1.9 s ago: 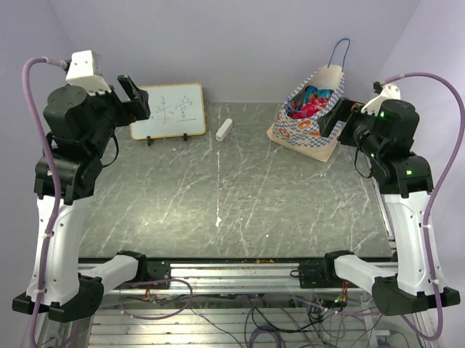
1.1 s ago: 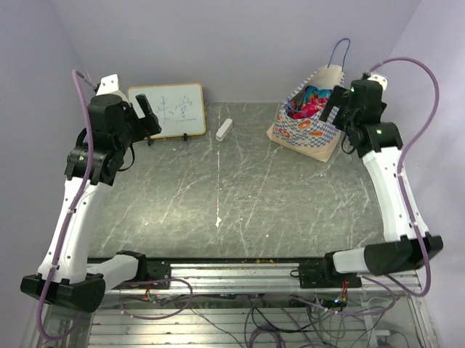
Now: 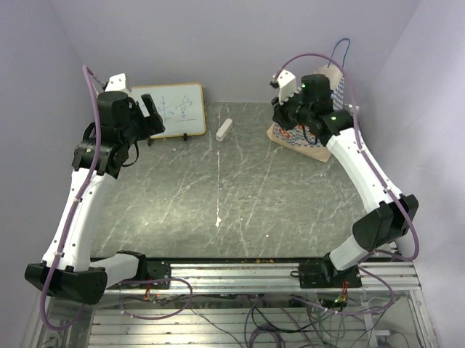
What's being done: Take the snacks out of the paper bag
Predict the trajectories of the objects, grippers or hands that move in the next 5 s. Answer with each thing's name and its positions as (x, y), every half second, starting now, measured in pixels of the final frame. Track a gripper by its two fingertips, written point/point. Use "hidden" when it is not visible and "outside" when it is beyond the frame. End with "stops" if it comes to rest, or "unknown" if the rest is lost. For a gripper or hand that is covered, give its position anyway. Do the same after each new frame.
blue checkered paper bag: (310, 117) (304, 125) (272, 147) (259, 151) (259, 151) (259, 151) (259, 151) (253, 151) (235, 153) (194, 158) (171, 162)
large red crisp packet: hidden (299, 118) hidden hidden (246, 149) (246, 149) (246, 149) (240, 151) (224, 155) (182, 160) (160, 159)
purple Fox's candy packet: hidden hidden hidden hidden (238, 141) (238, 141) (238, 141) (233, 141) (219, 142) (186, 144) (172, 143)
light blue snack packet: hidden (308, 101) (277, 121) (270, 127) (270, 128) (270, 128) (270, 128) (265, 129) (252, 135) (216, 146) (194, 159)
small red snack packet: hidden (309, 107) hidden hidden hidden (264, 136) (264, 136) (261, 137) (249, 140) (213, 149) (191, 162)
robot's left gripper: (134, 125)/(160, 118) (138, 131)/(164, 122) (131, 144)/(157, 132) (133, 149)/(155, 135) (173, 140)/(189, 127) (197, 150)/(213, 141) (206, 143)/(218, 139) (201, 137)/(201, 137) (187, 134)/(187, 134) (142, 118)/(142, 118) (122, 103)/(122, 103)
robot's right gripper: (273, 119)/(275, 117) (250, 136)/(251, 135) (196, 145)/(197, 145) (193, 157)/(219, 145) (256, 140)/(286, 136) (299, 112)/(325, 118) (300, 98)/(319, 106) (300, 90)/(305, 93) (292, 98)/(293, 98) (230, 123)/(231, 123) (192, 150)/(193, 150)

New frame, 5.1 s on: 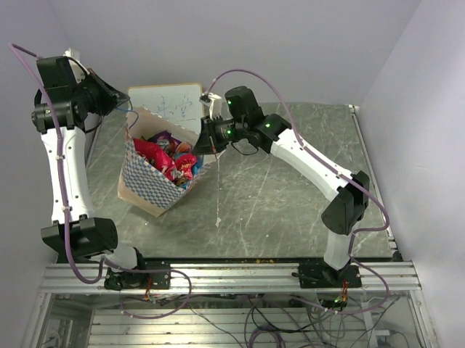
blue checkered paper bag: (165, 162) (173, 167) (175, 172) (181, 172) stops
large red crisp packet: (154, 159) (172, 162) (176, 167) (176, 163) (173, 161) stops
purple Fox's candy packet: (169, 143) (183, 145) (190, 150) (192, 151) (191, 151) (191, 151) hidden hidden hidden hidden hidden
light blue snack packet: (188, 162) (200, 174) (201, 183) (206, 183) stops
small red snack packet: (185, 166) (199, 175) (202, 184) (208, 188) stops
robot's left gripper: (128, 96)/(128, 96) (164, 104)/(164, 104) (179, 119)/(179, 119) (173, 121)/(173, 121) (163, 119)/(163, 119) (164, 120)/(164, 120) (167, 120)/(167, 120) (166, 120)/(166, 120) (165, 119)/(165, 119) (161, 119)/(161, 119) (160, 118)/(160, 118)
robot's right gripper: (192, 154)/(193, 153) (213, 175)/(214, 174) (207, 194)/(207, 193) (221, 188)/(231, 181) (198, 171)/(211, 162) (173, 157)/(184, 148) (161, 153)/(175, 139) (156, 144)/(167, 134) (160, 149)/(171, 140) (163, 149)/(166, 147) (168, 144)/(168, 144)

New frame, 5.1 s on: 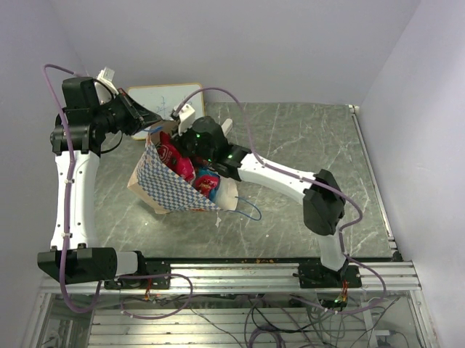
large red crisp packet: (174, 159) (196, 148) (225, 136) (279, 139) (267, 159) (275, 181) (279, 187) (282, 191) (284, 194) stops
green Fox's candy packet: hidden hidden (167, 152) (167, 152) (167, 152) (167, 152) (167, 152) (167, 152) (167, 153) (169, 158) (171, 162)
robot's left gripper: (160, 117)/(160, 117) (158, 117)/(158, 117) (158, 120)/(158, 120) (158, 119)/(158, 119) (158, 117)/(158, 117) (158, 117)/(158, 117) (159, 119)/(159, 119) (159, 121)/(159, 121) (160, 120)/(160, 120) (177, 135)/(177, 135) (177, 146)/(177, 146)
robot's right gripper: (170, 141)/(170, 140) (181, 131)/(181, 131) (224, 104)/(225, 104) (280, 109)/(281, 109) (292, 140)/(294, 140) (296, 168)/(309, 171) (267, 189)/(278, 192) (280, 193)/(296, 200) (283, 194)/(299, 201) (256, 169)/(273, 168) (214, 190)/(222, 179)

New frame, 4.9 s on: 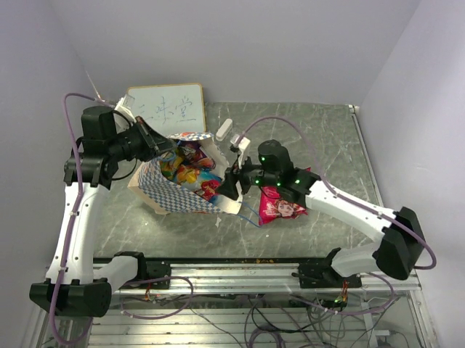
purple Fox's candy packet: (195, 155) (195, 155) (194, 153) (193, 152) (192, 153) (192, 152) (192, 152) hidden hidden hidden (203, 148)
small red snack packet: (210, 189) (208, 188) (205, 185) (197, 185) (193, 188) (196, 189) (198, 190) (197, 188) stops
robot's left gripper: (177, 144)/(177, 144) (176, 145)/(176, 145) (177, 142)/(177, 142) (176, 144)/(176, 144) (174, 135)/(174, 135) (174, 136)/(174, 136) (175, 138)/(175, 138) (176, 142)/(176, 142) (174, 143)/(174, 143) (171, 141)/(171, 141) (167, 139)/(167, 139)
robot's right gripper: (216, 190)/(224, 177) (213, 190)/(222, 180) (211, 191)/(222, 182) (208, 186)/(210, 184) (196, 198)/(197, 196) (198, 186)/(207, 170) (190, 165)/(199, 150) (186, 159)/(195, 144) (183, 151)/(184, 150) (184, 153)/(184, 153) (193, 148)/(194, 147)

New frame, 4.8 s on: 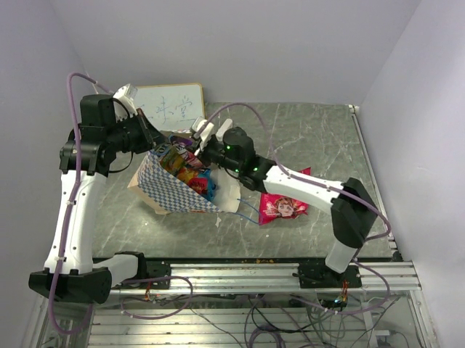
blue checkered paper bag: (185, 174) (184, 173) (184, 173) (184, 173) (184, 172) (183, 172) (184, 172) (185, 173) (185, 173) (177, 177) (177, 181)
purple Fox's candy packet: (189, 151) (228, 142) (280, 162) (284, 187) (282, 194) (284, 196) stops
light blue snack packet: (198, 183) (198, 181) (198, 181) (198, 181) (198, 181) (198, 181) (198, 182) (198, 183) (198, 183) (191, 190) (190, 194)
small red snack packet: (198, 186) (196, 185) (196, 185) (196, 185) (196, 185) (196, 185) (196, 186) (197, 187) (197, 188) (188, 195) (184, 198)
robot's left gripper: (168, 139)/(168, 139) (166, 138)/(166, 138) (165, 138)/(165, 138) (165, 138)/(165, 138) (165, 138)/(165, 138) (166, 138)/(166, 138) (170, 138)/(170, 138) (180, 150)/(180, 150) (182, 147)/(182, 147) (184, 130)/(184, 130) (186, 141)/(186, 141)
robot's right gripper: (186, 147)/(186, 146) (222, 142)/(223, 141) (283, 147)/(284, 147) (282, 173)/(283, 174) (286, 184)/(287, 184) (294, 180)/(306, 186) (268, 185)/(277, 187) (269, 193)/(278, 196) (249, 186)/(258, 185) (213, 198)/(218, 197) (222, 190)/(228, 188)

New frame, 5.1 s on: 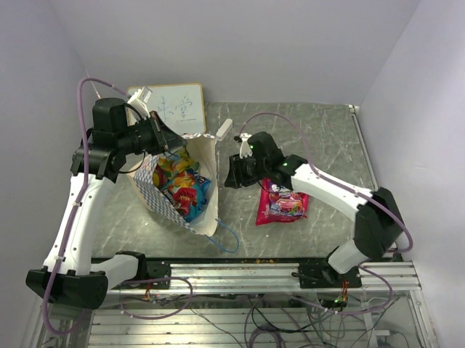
blue checkered paper bag: (178, 182) (179, 183) (179, 184) (179, 184) (180, 185) (180, 186) (180, 183) (180, 181) (180, 178) (179, 172) (179, 170)
light blue snack packet: (190, 194) (190, 195) (189, 195) (188, 196) (188, 196) (188, 197) (195, 195) (199, 187) (209, 168) (259, 160) (286, 164)
small red snack packet: (185, 199) (185, 199) (185, 199) (185, 199) (185, 200) (185, 201) (181, 198) (179, 196) (180, 193) stops
robot's left gripper: (186, 141)/(186, 141) (186, 147)/(186, 147) (184, 145)/(184, 145) (186, 148)/(186, 148) (185, 148)/(185, 148) (185, 149)/(185, 149) (177, 143)/(177, 143) stops
robot's right gripper: (225, 185)/(232, 183) (199, 182)/(206, 177) (191, 189)/(197, 183) (200, 194)/(207, 189) (196, 199)/(208, 191) (198, 204)/(202, 201) (202, 192)/(203, 192) (197, 173)/(198, 172) (208, 153)/(209, 152) (273, 138)/(274, 137) (294, 149)/(295, 149)

